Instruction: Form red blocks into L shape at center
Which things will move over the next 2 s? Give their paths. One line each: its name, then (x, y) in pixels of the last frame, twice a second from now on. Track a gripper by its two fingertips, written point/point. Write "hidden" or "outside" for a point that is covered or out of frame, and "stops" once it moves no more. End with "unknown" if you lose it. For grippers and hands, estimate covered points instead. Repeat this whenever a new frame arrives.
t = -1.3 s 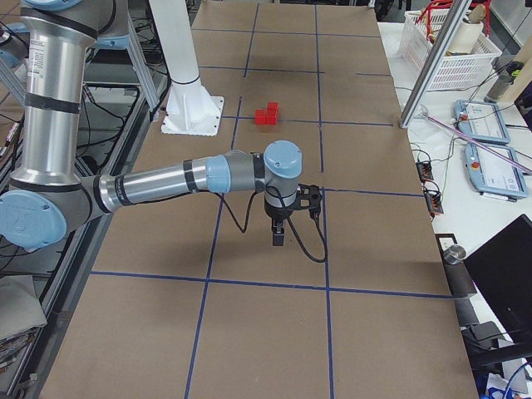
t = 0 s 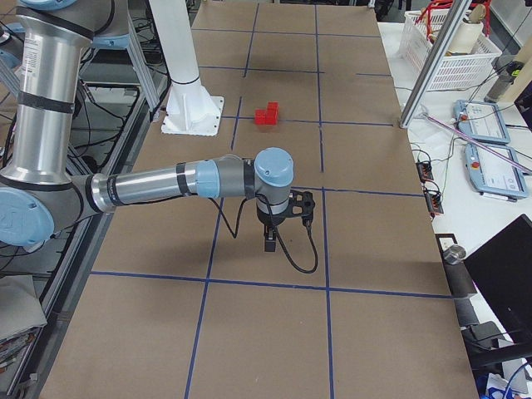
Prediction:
robot's left gripper: outside/(303, 1) outside outside stops
robot's right gripper: (271, 220)/(270, 247) (265, 227)/(263, 255) (257, 243)/(254, 271) (253, 246)/(251, 274) (251, 246)/(248, 274)

